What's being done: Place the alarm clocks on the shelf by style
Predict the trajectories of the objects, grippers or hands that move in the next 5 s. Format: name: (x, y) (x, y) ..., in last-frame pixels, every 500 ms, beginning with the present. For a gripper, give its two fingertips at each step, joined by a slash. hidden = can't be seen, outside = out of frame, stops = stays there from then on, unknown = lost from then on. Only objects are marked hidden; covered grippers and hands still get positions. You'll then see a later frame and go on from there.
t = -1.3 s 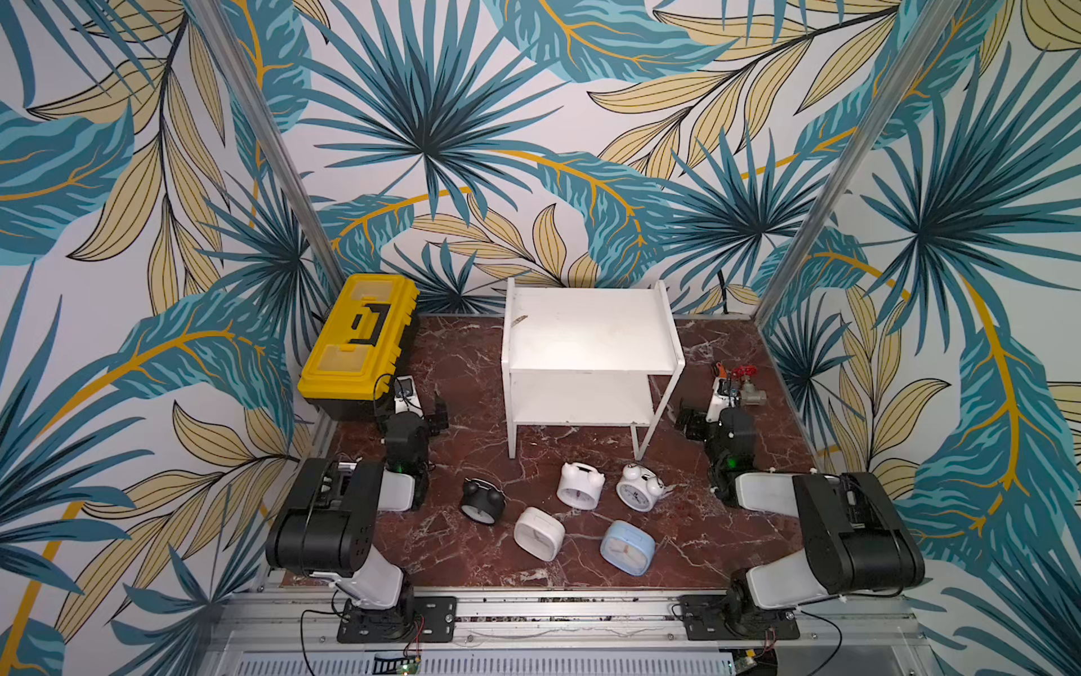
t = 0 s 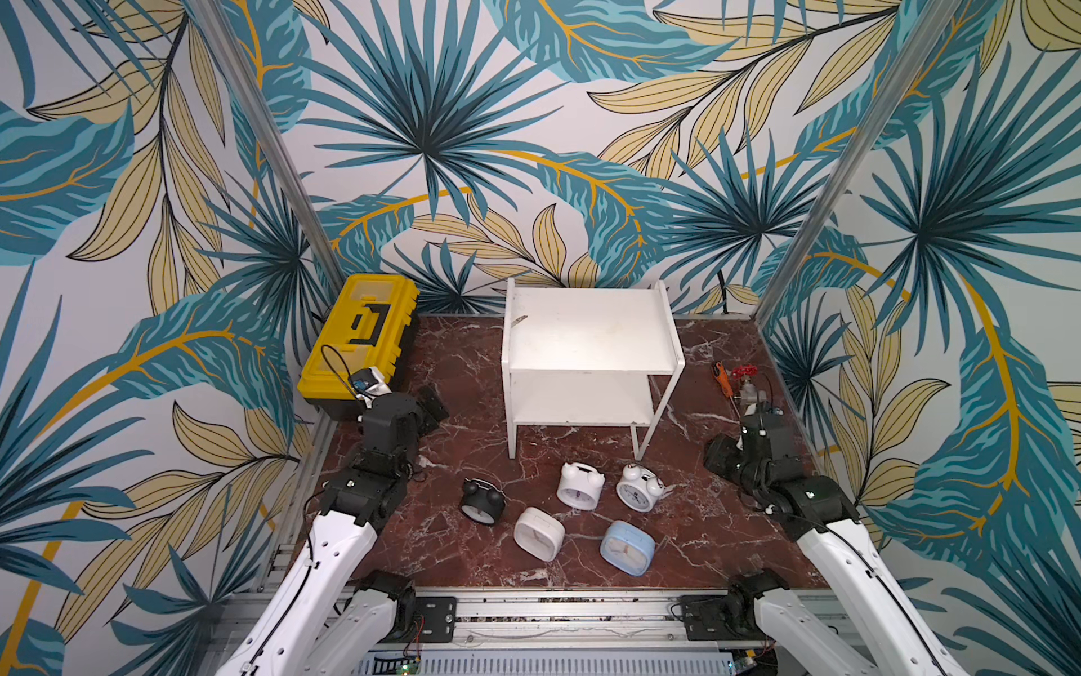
white twin-bell alarm clock: (640, 488) (640, 487) (639, 486) (638, 485) (648, 476) (606, 448) (567, 416) (542, 375) (538, 357) stops
left gripper: (405, 389)/(432, 384) (422, 400)/(445, 398) (439, 411)/(458, 412) (456, 422)/(471, 426) (460, 418)/(475, 422) (492, 386)/(504, 396) (517, 359)/(528, 375) (520, 353)/(530, 370) (518, 348)/(528, 353) stops
right gripper: (706, 444)/(726, 438) (686, 455)/(702, 448) (665, 466)/(677, 458) (645, 477)/(652, 468) (655, 472)/(660, 462) (625, 440)/(629, 432) (596, 403)/(600, 397) (574, 354)/(578, 349) (582, 347)/(594, 338) (557, 348)/(567, 340) (549, 357)/(558, 350)

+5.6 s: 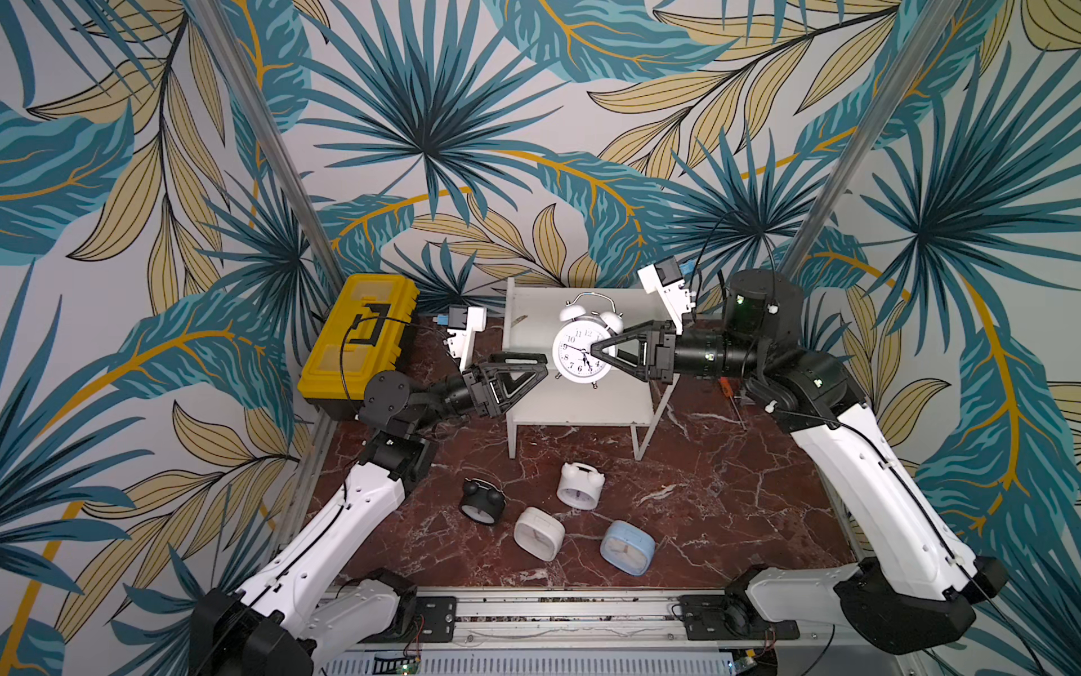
white twin-bell alarm clock: (584, 345) (582, 358) (580, 366) (577, 368) (575, 358) (573, 359) (578, 372) stops
right gripper: (589, 350)/(600, 343) (587, 363)/(597, 355) (584, 371)/(594, 363) (582, 373)/(592, 366) (587, 371)/(597, 364) (585, 371)/(595, 362) (593, 370)/(603, 358) (593, 382)/(603, 370) (593, 389)/(603, 377) stops

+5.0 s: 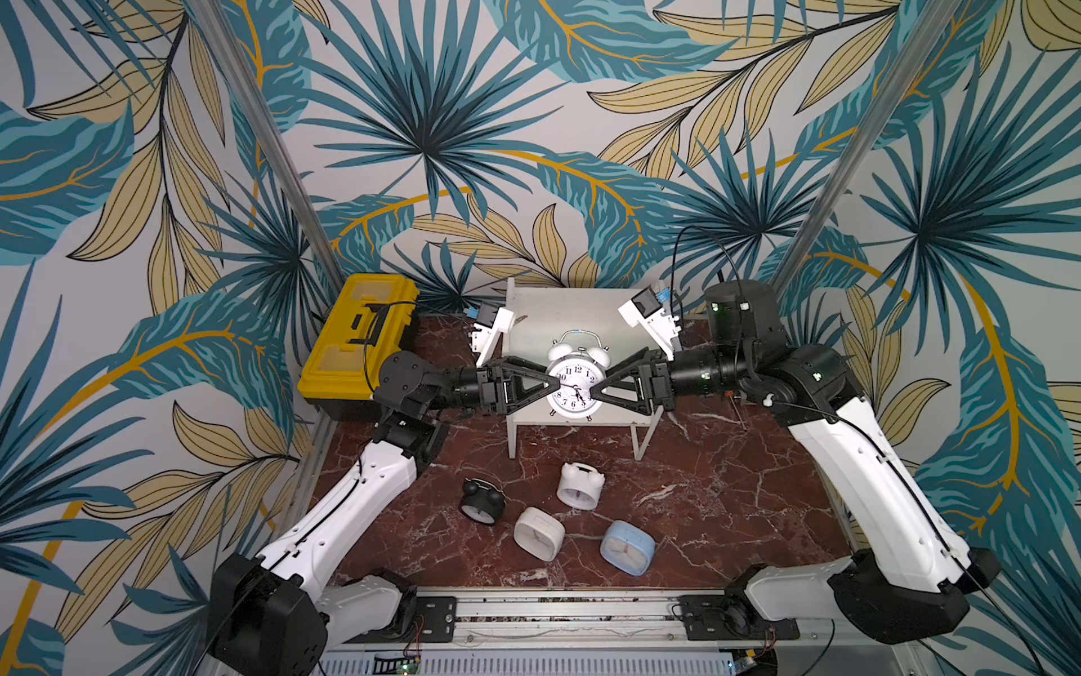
white twin-bell alarm clock: (576, 379) (586, 370) (595, 331) (551, 286) (538, 295) stops
left gripper: (552, 372)/(561, 385) (552, 360)/(559, 373) (512, 340)/(519, 343) (475, 379)/(481, 384) (477, 386)/(484, 389) (483, 387)/(490, 390) (489, 387)/(495, 390) (492, 387)/(498, 390) (495, 387)/(502, 390) (487, 386)/(494, 390) (461, 402)/(471, 409)
right gripper: (589, 392)/(600, 379) (595, 383)/(606, 371) (600, 346)/(613, 335) (556, 299)/(569, 289) (543, 306)/(558, 296) (543, 308)/(558, 298) (554, 304)/(566, 293) (552, 311)/(566, 296) (549, 317)/(563, 300) (573, 350)/(588, 335) (576, 439)/(592, 425)

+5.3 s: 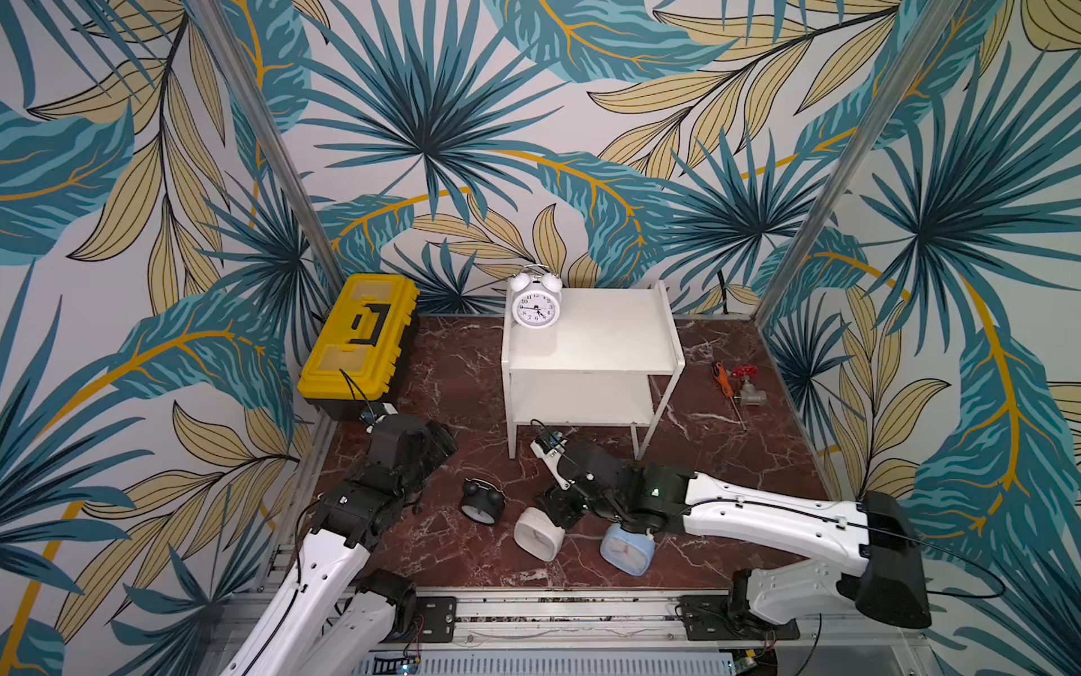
black twin-bell alarm clock: (481, 500) (481, 500) (481, 500) (487, 498) (504, 482) (534, 464) (567, 451) (568, 454) (559, 450) (556, 443) (552, 426)
left gripper: (441, 424)/(456, 433) (438, 431)/(453, 442) (441, 422)/(457, 430) (447, 414)/(461, 420) (457, 400)/(470, 405) (485, 387)/(500, 396) (522, 380)/(542, 394) (529, 385)/(547, 405) (539, 399)/(546, 421) stops
right gripper: (540, 509)/(557, 493) (470, 498)/(482, 481) (471, 493)/(480, 481) (477, 489)/(485, 478) (511, 474)/(518, 464) (556, 451)/(562, 443) (589, 429)/(594, 423) (591, 427)/(596, 422) (583, 414)/(588, 409) (579, 409)/(584, 404) (575, 392)/(581, 382)

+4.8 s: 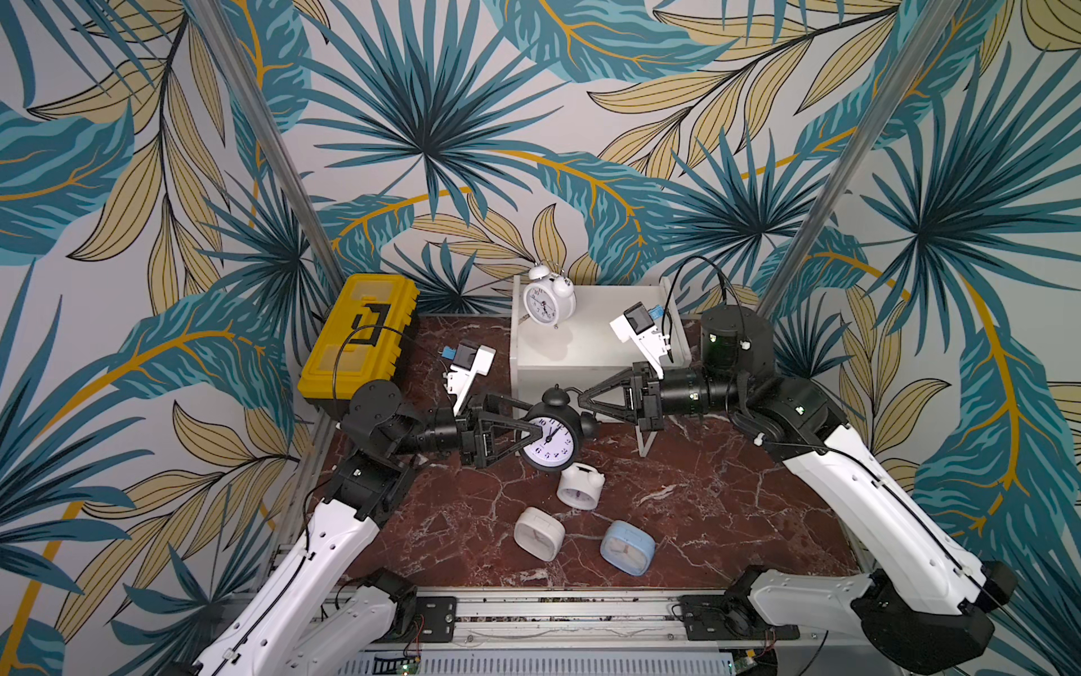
black twin-bell alarm clock: (552, 433) (551, 416) (530, 379) (527, 380) (537, 391) (540, 394) (539, 395) (515, 394) stops
left gripper: (535, 407)/(542, 433) (529, 399)/(539, 412) (508, 372)/(517, 379) (513, 376)/(523, 383) (519, 387)/(529, 397) (521, 390)/(532, 401) (520, 390)/(530, 402) (498, 394)/(507, 404) stops
right gripper: (578, 401)/(583, 395) (571, 379)/(579, 362) (546, 379)/(556, 365) (541, 382)/(553, 370) (554, 389)/(563, 375) (560, 392)/(570, 373) (569, 392)/(579, 368) (556, 324)/(593, 303) (547, 314)/(576, 297) (557, 309)/(579, 295) (559, 308)/(579, 294)

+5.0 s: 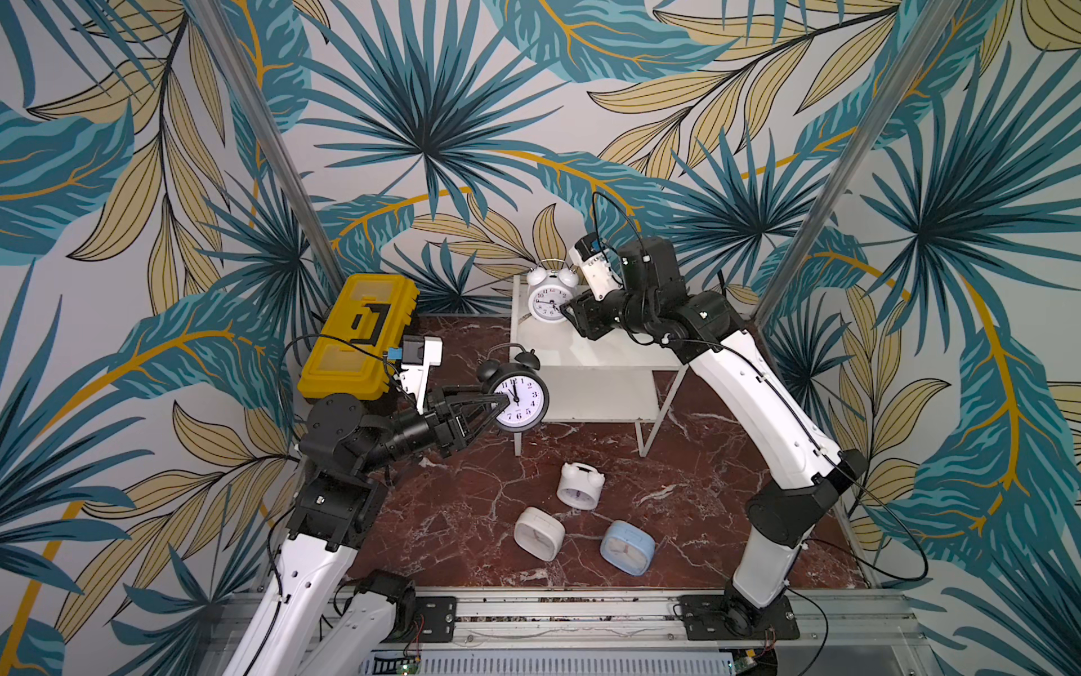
black twin-bell alarm clock: (517, 392) (519, 390) (535, 385) (547, 389) (552, 394) (554, 392) (575, 361) (597, 330) (618, 299) stops
left gripper: (502, 390)/(510, 401) (503, 389)/(512, 397) (517, 380)/(527, 389) (529, 382)/(539, 395) (532, 384)/(542, 399) (534, 379)/(544, 397) (518, 375)/(530, 390) (502, 371)/(517, 383) (486, 367)/(503, 375) (494, 371)/(508, 378) (498, 373)/(510, 380)
right gripper: (559, 308)/(579, 294) (566, 324)/(595, 309) (579, 395)/(589, 363) (571, 402)/(579, 377) (569, 399)/(578, 382) (573, 397)/(581, 382) (589, 367)/(599, 353) (605, 337)/(617, 324) (622, 308)/(635, 296) (630, 305)/(645, 294) (637, 304)/(656, 291)

